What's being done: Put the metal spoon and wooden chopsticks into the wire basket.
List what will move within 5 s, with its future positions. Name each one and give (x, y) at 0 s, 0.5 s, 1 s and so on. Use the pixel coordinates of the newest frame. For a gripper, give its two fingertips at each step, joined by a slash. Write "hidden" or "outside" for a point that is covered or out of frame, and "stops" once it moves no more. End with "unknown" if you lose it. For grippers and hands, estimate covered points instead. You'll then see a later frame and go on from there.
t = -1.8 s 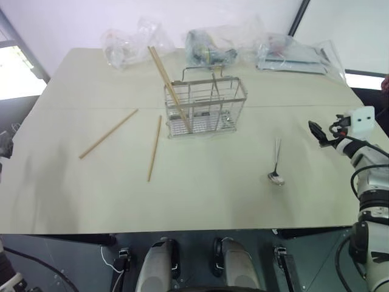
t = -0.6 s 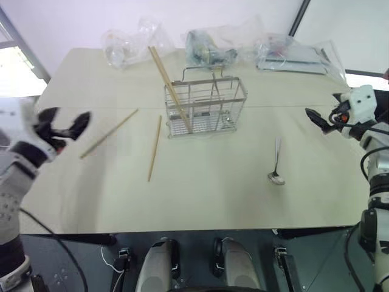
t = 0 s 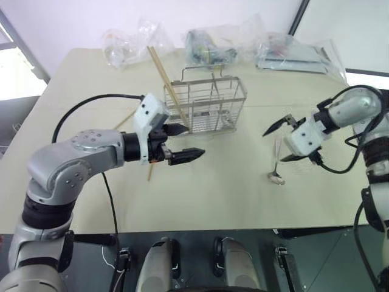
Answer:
metal spoon: (277, 164) (277, 164) (274, 163) (271, 162) (250, 111) (242, 72) (242, 79) (239, 100) (236, 104) (232, 107) (232, 108)
left gripper: (189, 129)/(205, 151) (196, 141)/(208, 164) (196, 135)/(209, 158) (196, 130)/(210, 153) (185, 108)/(199, 131) (181, 92)/(196, 115) (173, 82)/(190, 103) (143, 61)/(167, 78) (128, 88)/(148, 103) (113, 115)/(130, 128) (114, 126)/(124, 134)
right gripper: (263, 136)/(280, 161) (260, 156)/(288, 167) (263, 162)/(280, 168) (266, 167)/(272, 169) (247, 105)/(249, 107) (242, 57)/(244, 60) (239, 56)/(247, 54) (246, 49)/(261, 41) (254, 73)/(264, 61) (263, 96)/(267, 80) (270, 101)/(275, 85)

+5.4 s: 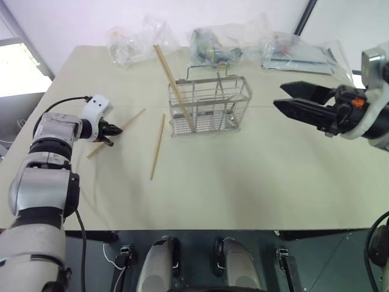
metal spoon: (232, 108) (232, 108) (234, 108) (236, 108) (236, 108) (236, 108) (238, 108) stops
wooden chopstick: (116, 133) (137, 62) (175, 35) (187, 54) (183, 67) (180, 78) (182, 78) (185, 78) stops
wooden chopstick: (156, 148) (156, 148) (159, 147) (161, 146) (161, 146) (161, 146) (162, 145) (162, 145) (145, 109) (150, 45) (185, 45)
left gripper: (120, 129)/(123, 131) (137, 49)/(140, 50) (175, 15)/(179, 15) (173, 26)/(184, 29) (141, 28)/(164, 34) (123, 54)/(152, 65) (147, 114)/(164, 124) (159, 127)/(170, 131) (145, 92)/(149, 93) (143, 24)/(147, 25) (177, 11)/(189, 13)
right gripper: (273, 102)/(280, 86) (269, 113)/(275, 96) (271, 117)/(277, 101) (272, 115)/(279, 100) (272, 114)/(279, 100) (269, 113)/(277, 99) (267, 116)/(275, 103) (269, 122)/(278, 109) (270, 124)/(279, 110) (269, 122)/(277, 107) (269, 120)/(277, 107)

